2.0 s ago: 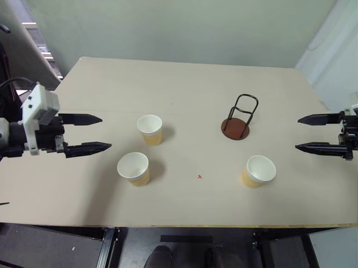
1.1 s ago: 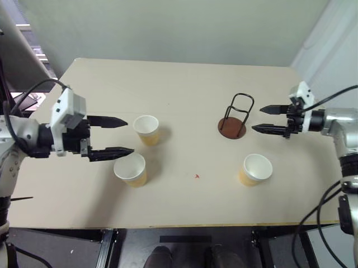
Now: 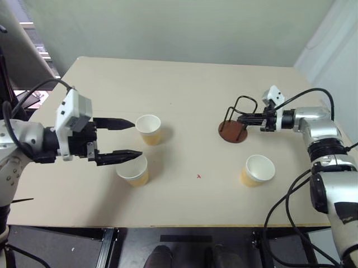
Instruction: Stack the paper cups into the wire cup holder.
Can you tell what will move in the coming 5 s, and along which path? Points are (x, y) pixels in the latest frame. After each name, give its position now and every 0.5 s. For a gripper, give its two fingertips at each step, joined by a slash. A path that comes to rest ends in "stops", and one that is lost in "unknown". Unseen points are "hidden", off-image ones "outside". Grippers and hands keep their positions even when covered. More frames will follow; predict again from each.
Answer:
wire cup holder with wooden base: (237, 121) (206, 154) (199, 169) stops
yellow and white paper cup: (258, 171) (258, 171) (258, 171) (258, 171) (258, 171) (256, 170) (254, 169) (243, 138) (213, 146) (202, 171) (202, 171)
left gripper: (135, 125)/(143, 153) (147, 135)/(148, 166) (150, 149)/(148, 182) (152, 154)/(149, 188) (151, 156)/(147, 191) (152, 156)/(148, 191) (153, 156)/(149, 190) (151, 154)/(148, 187) (152, 154)/(150, 187) (145, 154)/(144, 188) (130, 163)/(128, 194)
right gripper: (238, 117)/(237, 120) (215, 152)/(216, 158) (207, 169)/(208, 176) (204, 172)/(206, 178) (220, 145)/(229, 172) (238, 159)/(241, 176) (256, 173)/(253, 180) (254, 140)/(247, 151) (222, 149)/(218, 160) (210, 150)/(224, 170) (244, 128)/(260, 163)

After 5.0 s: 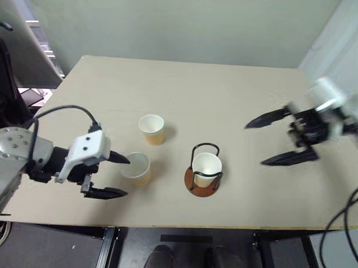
yellow and white paper cup: (133, 169) (130, 170) (151, 148) (190, 111) (205, 143) (206, 150) (205, 161) (202, 165) stops
left gripper: (130, 163)/(128, 194) (132, 173)/(130, 191) (149, 153)/(152, 165) (179, 114)/(189, 127) (199, 145)/(202, 156) (202, 152)/(203, 162) (206, 152)/(199, 164) (202, 121)/(191, 148) (156, 118)/(157, 141) (152, 121)/(154, 142) (158, 131)/(159, 133)
right gripper: (244, 128)/(260, 163) (273, 108)/(286, 154) (279, 108)/(290, 154) (277, 111)/(290, 157) (286, 111)/(295, 156) (287, 116)/(294, 161) (287, 120)/(292, 164) (285, 117)/(286, 159) (274, 111)/(267, 152) (272, 106)/(265, 146) (271, 104)/(262, 144)

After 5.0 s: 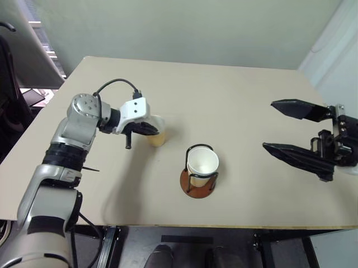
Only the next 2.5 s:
yellow and white paper cup: (154, 131) (171, 129) (202, 133) (206, 151) (203, 156) (201, 162)
left gripper: (158, 131)/(159, 133) (171, 128)/(173, 133) (198, 134)/(199, 139) (193, 147)/(193, 155) (164, 138)/(167, 154) (135, 130)/(140, 154)
right gripper: (271, 104)/(262, 144) (272, 103)/(263, 142) (273, 103)/(264, 142) (273, 108)/(264, 146) (271, 117)/(265, 151) (269, 126)/(266, 157)

